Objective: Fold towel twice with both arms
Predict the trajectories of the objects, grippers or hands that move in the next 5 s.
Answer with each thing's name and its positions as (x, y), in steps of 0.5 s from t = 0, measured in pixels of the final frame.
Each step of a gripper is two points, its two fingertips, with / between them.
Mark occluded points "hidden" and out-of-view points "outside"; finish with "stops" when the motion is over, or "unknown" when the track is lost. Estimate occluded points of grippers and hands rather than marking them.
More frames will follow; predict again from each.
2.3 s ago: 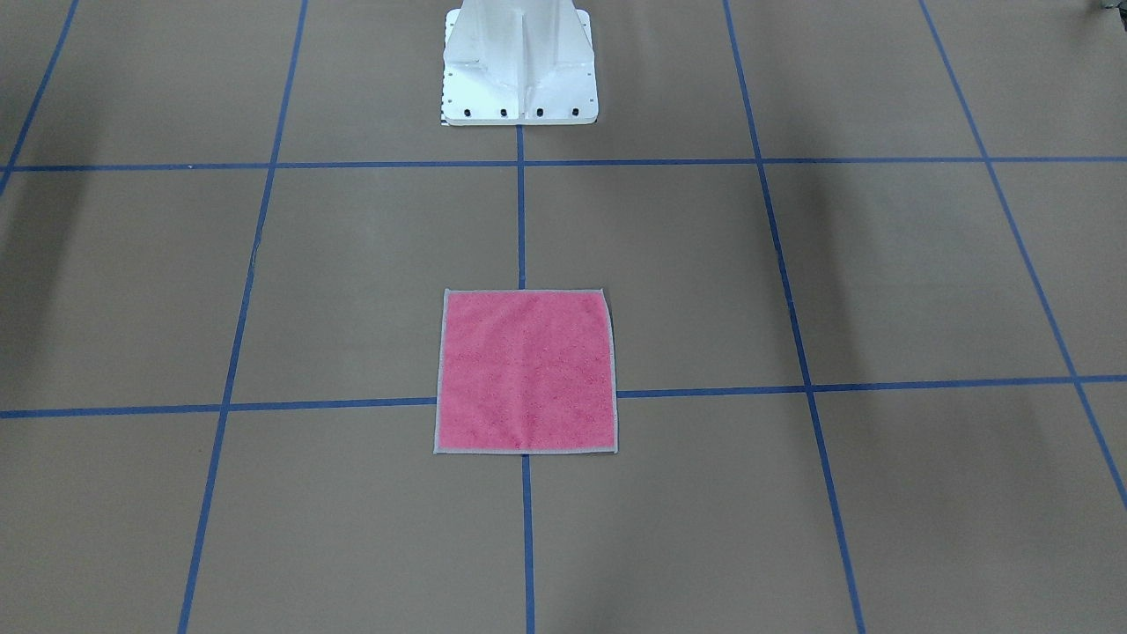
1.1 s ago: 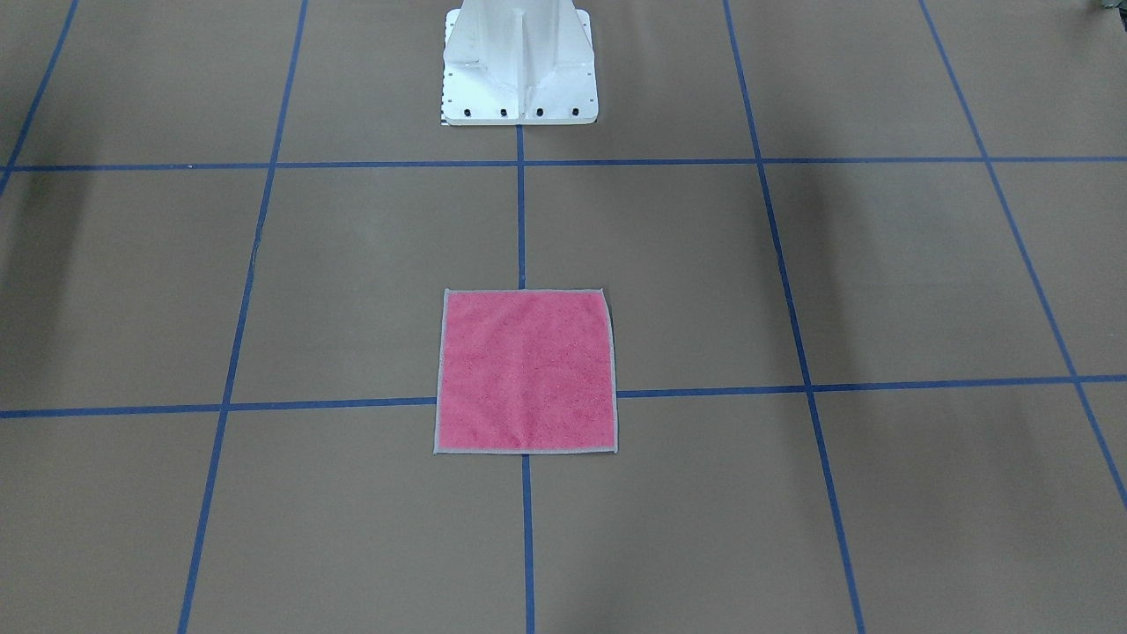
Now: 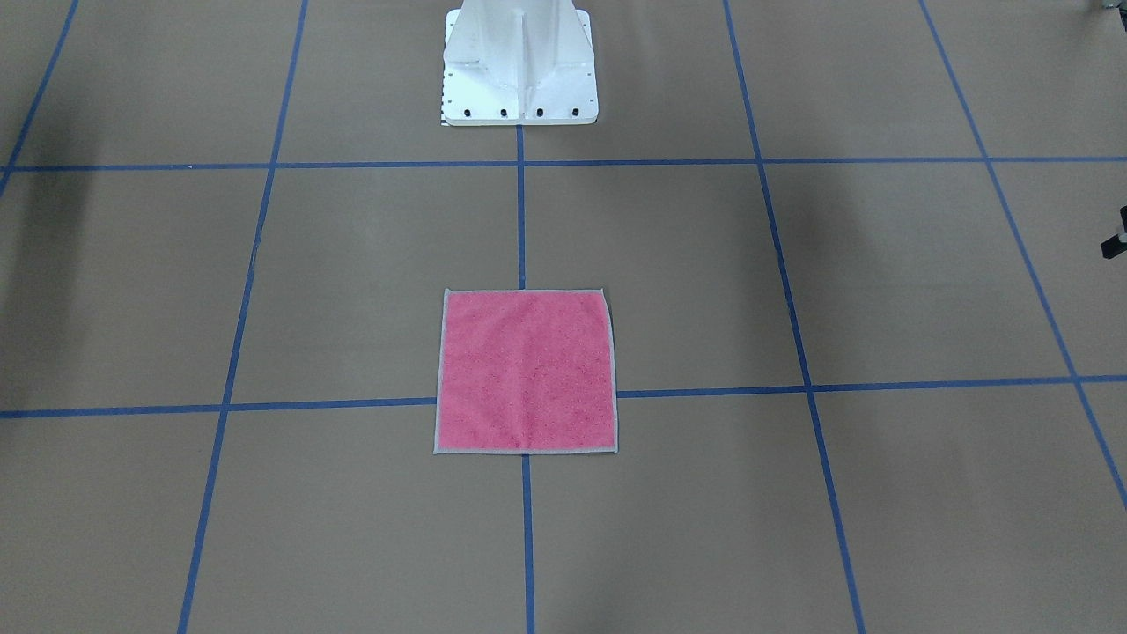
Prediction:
robot's left gripper: outside/(1106, 251) (1073, 304)/(1012, 284) (976, 317)/(919, 306) (874, 326)/(819, 326) (760, 317)/(709, 328) (692, 301)/(650, 318) (633, 299)/(592, 317) (615, 308)/(580, 323) (609, 310)/(585, 321) stops
robot's right gripper: outside outside (82, 302)/(20, 300) (228, 319)/(171, 310) (332, 317)/(284, 299) (380, 315)/(342, 288) (405, 308)/(371, 281) (413, 304)/(378, 278) stops

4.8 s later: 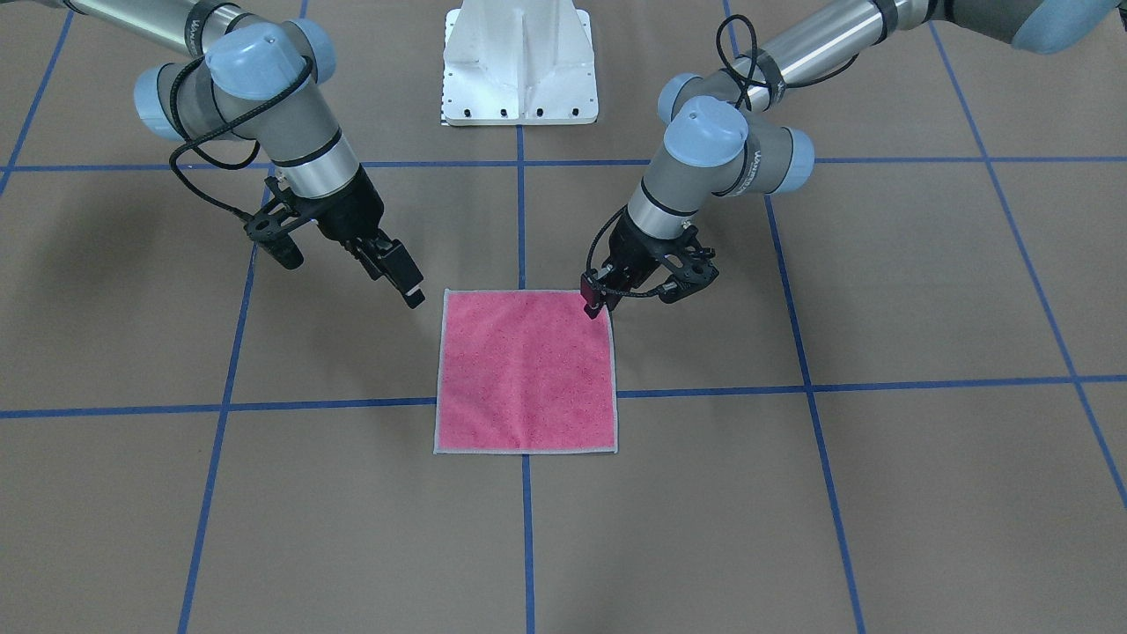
robot's left gripper: (604, 309)/(587, 316) (599, 305)/(584, 310) (594, 303)/(586, 306) (590, 303)/(589, 304) (584, 296)/(584, 296) (583, 289)/(583, 289) (585, 288)/(585, 288) stops
robot's right gripper: (417, 304)/(382, 278) (418, 303)/(382, 277) (417, 303)/(382, 277) (423, 298)/(387, 273) (443, 280)/(405, 258) (448, 276)/(411, 256) (447, 279)/(411, 260) (446, 279)/(422, 265) (448, 279)/(424, 264) (453, 282)/(431, 264) (463, 291)/(443, 272)

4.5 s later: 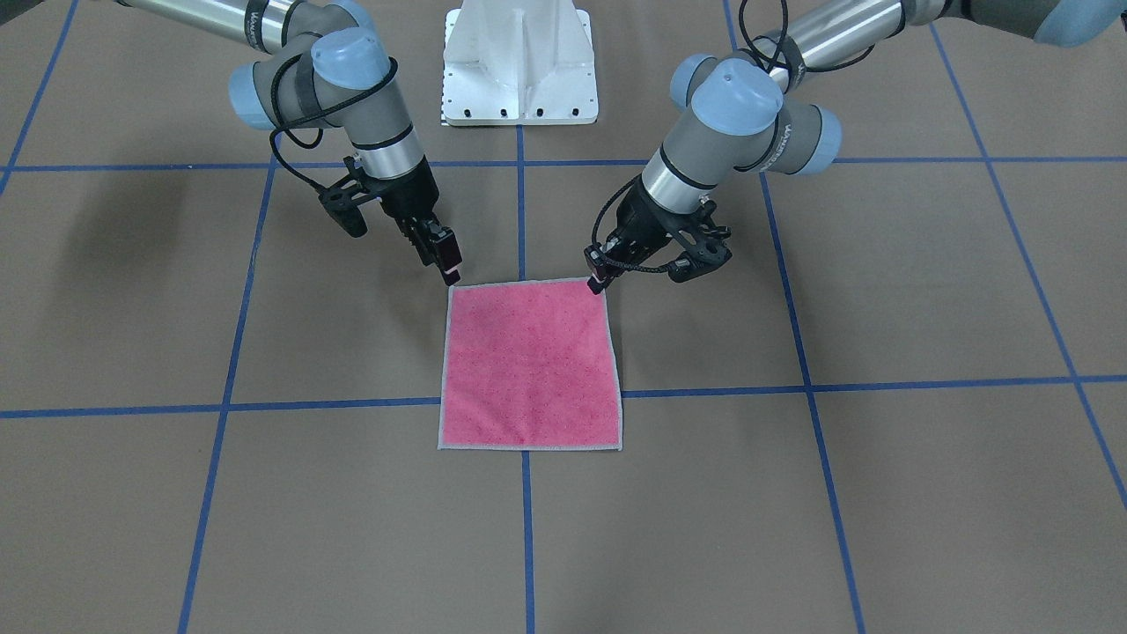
pink and grey towel: (530, 365) (530, 365) (530, 365) (530, 365) (530, 365) (531, 363) (530, 349) (527, 330) (524, 316) stops
robot's left gripper: (593, 291)/(592, 291) (593, 291)/(593, 291) (594, 291)/(593, 291) (596, 291)/(595, 291) (596, 291)/(596, 291) (596, 291)/(596, 291) (596, 288)/(595, 288) (597, 267)/(597, 267) (600, 246)/(599, 246) (602, 248)/(601, 248) (608, 266)/(608, 266)
robot's right gripper: (453, 282)/(432, 264) (464, 292)/(444, 273) (464, 297)/(444, 278) (463, 298)/(446, 282) (466, 298)/(450, 282) (460, 288)/(460, 288) (459, 282)/(459, 282) (448, 263)/(447, 263) (441, 234)/(441, 234) (440, 233)/(440, 233) (435, 253)/(435, 253)

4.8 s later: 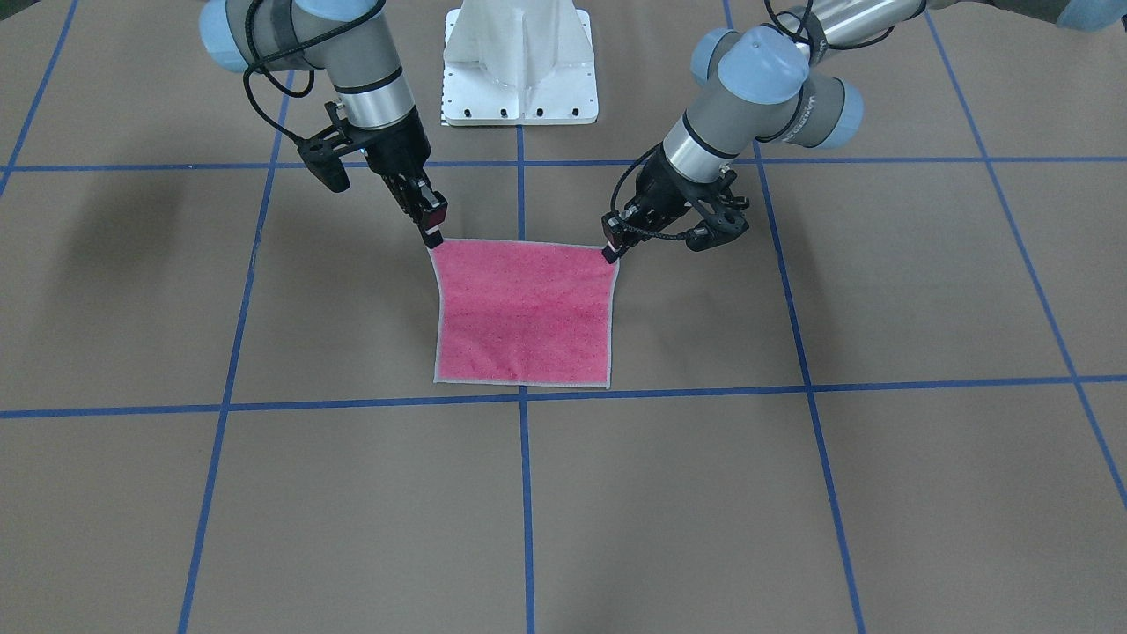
pink and grey towel: (523, 313) (523, 320) (523, 326) (523, 333) (522, 337) (521, 342) stops
robot's left gripper: (607, 260)/(606, 260) (602, 273)/(602, 273) (597, 284)/(596, 285) (596, 306)/(595, 306) (601, 315)/(600, 315) (597, 328)/(597, 329) (595, 340)/(594, 340) (599, 344)/(598, 345) (602, 347)/(601, 347) (605, 350)/(604, 350) (609, 355)/(608, 355)
robot's right gripper: (436, 245)/(435, 245) (439, 264)/(439, 264) (436, 270)/(436, 270) (433, 284)/(433, 284) (433, 301)/(432, 301) (429, 307)/(429, 307) (429, 308)/(429, 307) (432, 310)/(432, 310) (451, 325)/(451, 325) (448, 330)/(448, 330) (442, 338)/(439, 335)

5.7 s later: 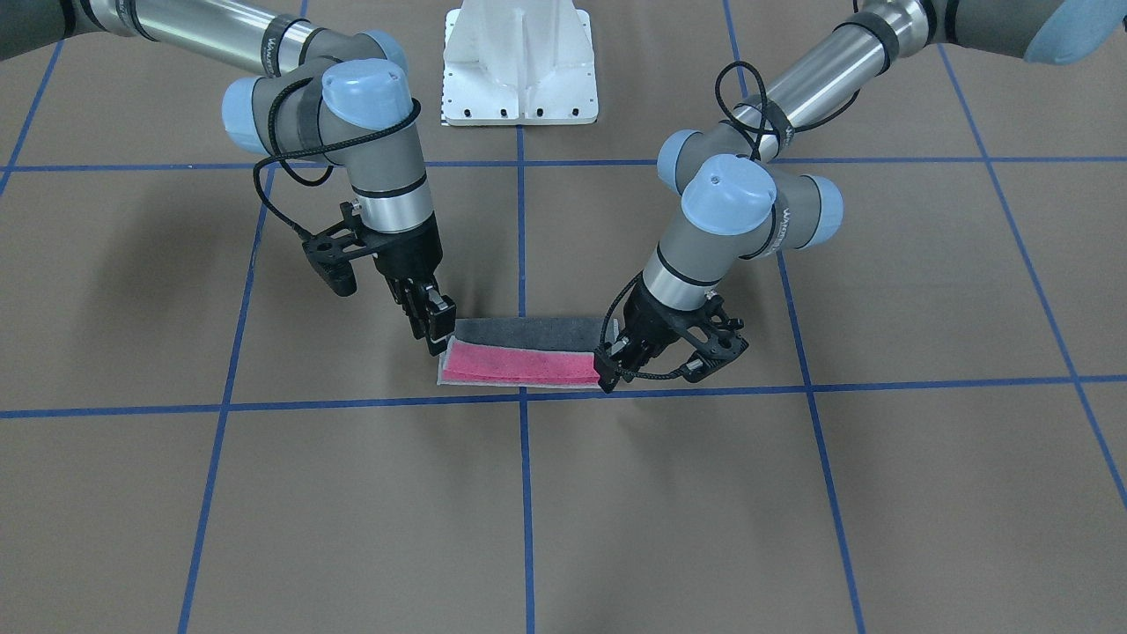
robot's left gripper: (623, 380)/(603, 390) (615, 374)/(594, 385) (609, 352)/(579, 366) (614, 355)/(583, 371) (613, 358)/(582, 374) (606, 373)/(575, 390) (609, 403)/(578, 421) (611, 415)/(581, 436) (617, 413)/(584, 433) (658, 395)/(614, 414) (692, 379)/(642, 397)
robot's right gripper: (438, 353)/(423, 337) (442, 353)/(422, 333) (450, 350)/(416, 320) (452, 348)/(414, 316) (449, 337)/(408, 306) (435, 335)/(393, 306) (427, 338)/(385, 309) (428, 337)/(385, 308) (443, 332)/(401, 304) (479, 344)/(439, 312) (485, 365)/(449, 331)

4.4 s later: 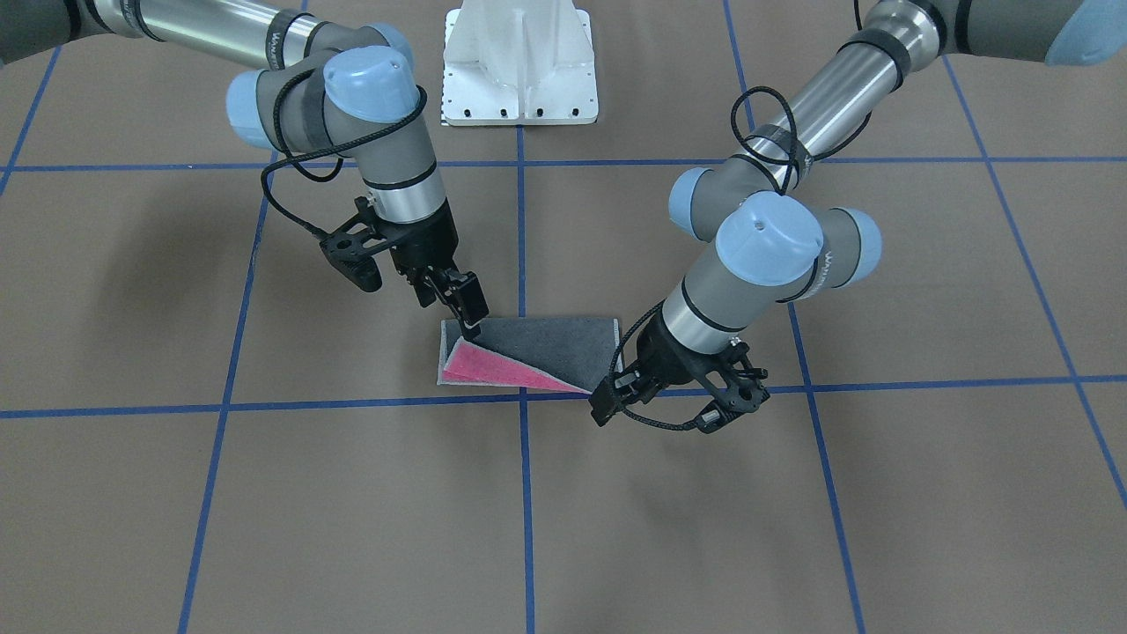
robot's left gripper: (647, 398)/(606, 417) (690, 380)/(640, 399) (694, 378)/(644, 395) (696, 377)/(646, 395) (698, 377)/(648, 395) (698, 376)/(648, 394) (698, 376)/(648, 394) (697, 376)/(648, 394) (690, 372)/(640, 389) (655, 354)/(604, 366) (644, 340)/(594, 346)
robot's right gripper: (475, 340)/(435, 309) (484, 362)/(448, 327) (484, 371)/(448, 336) (485, 369)/(449, 335) (485, 377)/(450, 343) (483, 388)/(447, 353) (488, 403)/(455, 370) (446, 452)/(416, 414) (435, 448)/(398, 408) (407, 392)/(358, 361) (369, 348)/(309, 330)

